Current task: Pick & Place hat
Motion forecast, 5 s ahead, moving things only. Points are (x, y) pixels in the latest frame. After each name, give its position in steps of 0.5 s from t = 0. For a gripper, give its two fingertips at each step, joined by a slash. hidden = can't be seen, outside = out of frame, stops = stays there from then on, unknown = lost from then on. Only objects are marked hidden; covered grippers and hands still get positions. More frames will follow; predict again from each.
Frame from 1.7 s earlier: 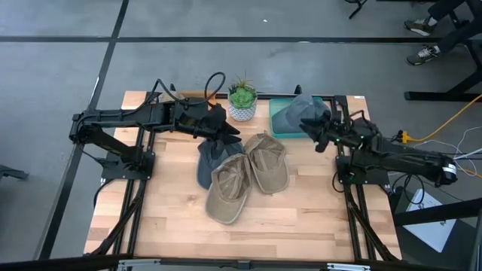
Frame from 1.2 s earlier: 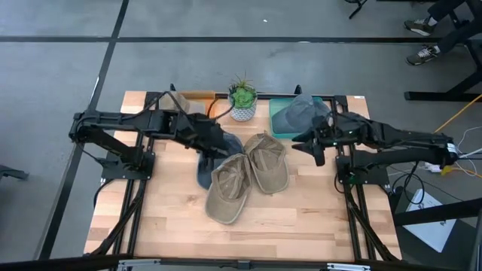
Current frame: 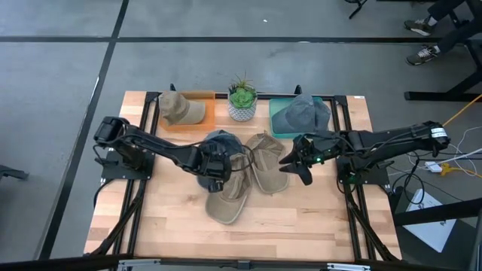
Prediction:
tan baseball cap: (229, 188) (229, 188) (229, 188) (229, 188) (229, 186) (229, 181) (230, 176) (232, 176) stops
blue baseball cap: (219, 160) (219, 160) (219, 160) (219, 160) (220, 158) (220, 155) (221, 151) (222, 149) stops
robot's left gripper: (220, 165)/(221, 171) (220, 164)/(222, 170) (221, 156)/(224, 162) (219, 152)/(225, 162) (220, 156)/(225, 166) (226, 159)/(226, 160) (226, 144)/(226, 144) (225, 133)/(225, 133) (227, 144)/(227, 144) (235, 154)/(235, 155) (236, 150)/(236, 151)
robot's right gripper: (279, 170)/(279, 164) (279, 170)/(279, 163) (279, 170)/(279, 163) (279, 170)/(279, 163) (279, 169)/(279, 163) (278, 167)/(279, 160) (277, 164)/(277, 158) (273, 157)/(272, 149) (266, 152)/(264, 142) (248, 159)/(244, 147) (253, 166)/(245, 153)

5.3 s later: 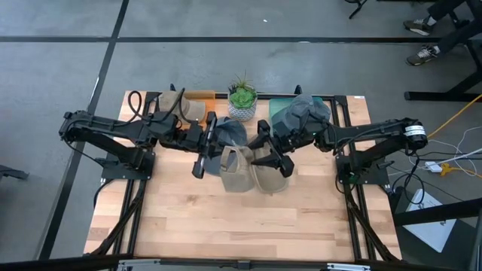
tan baseball cap: (237, 169) (238, 173) (239, 173) (245, 165) (245, 146) (246, 146) (246, 145) (249, 139) (251, 137) (246, 147) (241, 157)
robot's left gripper: (237, 149)/(237, 149) (238, 146)/(238, 146) (232, 149)/(232, 151) (220, 145)/(220, 151) (233, 143)/(235, 149) (239, 149)/(241, 155) (236, 137)/(241, 148) (243, 134)/(248, 147) (250, 130)/(255, 142) (247, 151)/(247, 152) (238, 167)/(238, 168)
robot's right gripper: (251, 163)/(244, 149) (249, 158)/(247, 155) (253, 168)/(253, 168) (255, 156)/(255, 156) (253, 135)/(253, 135) (254, 136)/(254, 135) (254, 134)/(254, 134) (252, 133)/(252, 133) (252, 135)/(252, 135) (252, 139)/(252, 139) (253, 148)/(253, 147)

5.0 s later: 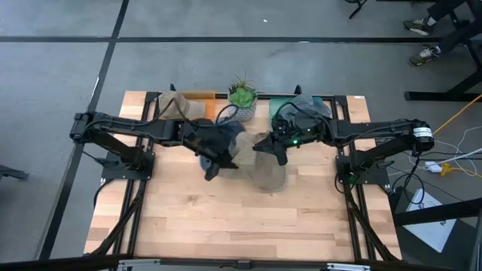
tan baseball cap: (241, 157) (229, 179) (231, 159) (233, 154) (234, 166) (231, 151) (213, 126) (200, 111) (192, 102) (191, 103) (188, 104)
robot's left gripper: (238, 167)/(238, 168) (229, 175)/(229, 176) (233, 157)/(233, 157) (237, 154)/(237, 154) (235, 163)/(235, 163) (235, 146)/(235, 146) (217, 117)/(217, 118) (201, 95)/(201, 96) (198, 91)/(198, 92) (197, 94)/(198, 94) (190, 92)/(191, 93)
robot's right gripper: (253, 148)/(253, 147) (254, 155)/(253, 147) (256, 168)/(253, 161) (247, 161)/(247, 160) (247, 123)/(247, 123) (254, 131)/(254, 131) (262, 135)/(262, 134) stops

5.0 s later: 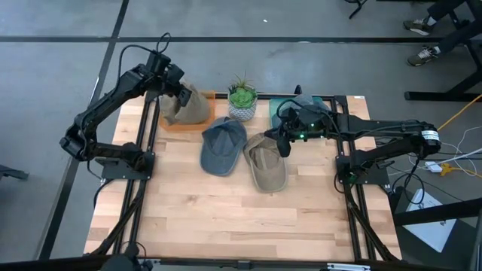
robot's left gripper: (190, 92)/(191, 93) (175, 100)/(176, 101) (170, 101)/(171, 101) (169, 102)/(170, 103) (167, 102)/(171, 105) (169, 87)/(176, 90) (168, 101)/(168, 101) (169, 105)/(169, 105) (191, 100)/(191, 100) (204, 134)/(204, 134) (194, 153)/(198, 158)
robot's right gripper: (264, 134)/(265, 134) (264, 134)/(265, 133) (264, 134)/(265, 134) (264, 134)/(265, 134) (264, 134)/(265, 134) (264, 134)/(265, 134) (264, 134)/(265, 134) (265, 139)/(266, 138) (272, 153)/(272, 153) (270, 167)/(271, 165) (278, 176)/(279, 172)

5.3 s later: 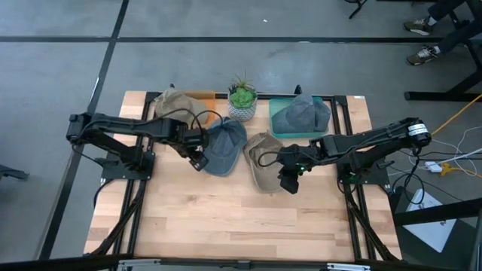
blue baseball cap: (224, 146) (224, 146) (226, 146) (231, 149) (235, 152) (230, 147) (229, 145) (231, 146) (234, 146) stops
tan baseball cap: (267, 163) (267, 163) (267, 163) (269, 168) (270, 176) stops
robot's left gripper: (194, 154)/(199, 160) (199, 157)/(205, 161) (201, 156)/(206, 157) (211, 154)/(211, 154) (211, 148)/(211, 148) (203, 137)/(203, 137) (196, 128)/(196, 128) (197, 130)/(197, 131) stops
robot's right gripper: (278, 178)/(279, 174) (278, 178)/(279, 173) (278, 176)/(279, 172) (270, 173)/(271, 169) (263, 171)/(264, 167) (252, 162)/(252, 157) (254, 144)/(254, 137) (267, 129)/(267, 122) (254, 139)/(253, 132) (266, 143)/(265, 137) (267, 145)/(266, 140)

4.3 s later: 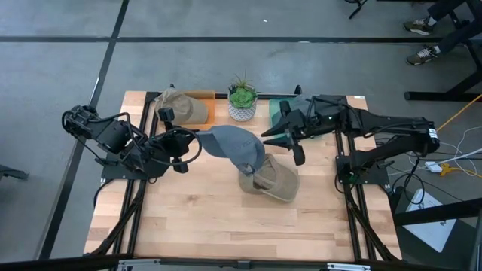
blue baseball cap: (234, 147) (235, 146) (236, 145) (236, 144) (236, 143) (236, 142) (235, 142) (235, 143) (238, 141) (250, 129) (254, 142)
robot's left gripper: (199, 131)/(199, 131) (199, 131)/(199, 132) (199, 131)/(199, 132) (199, 130)/(199, 131) (199, 129)/(200, 130) (199, 129)/(200, 130) (200, 133)/(201, 134) (202, 133)/(203, 134) (203, 137)/(204, 140) (203, 126)/(207, 134) (211, 124)/(217, 134)
robot's right gripper: (263, 142)/(261, 136) (267, 145)/(266, 139) (264, 132)/(264, 126) (263, 129)/(264, 119) (262, 128)/(265, 111) (262, 145)/(261, 126) (251, 139)/(251, 121) (250, 129)/(250, 128) (255, 115)/(255, 115) (258, 113)/(258, 113) (260, 126)/(260, 126)

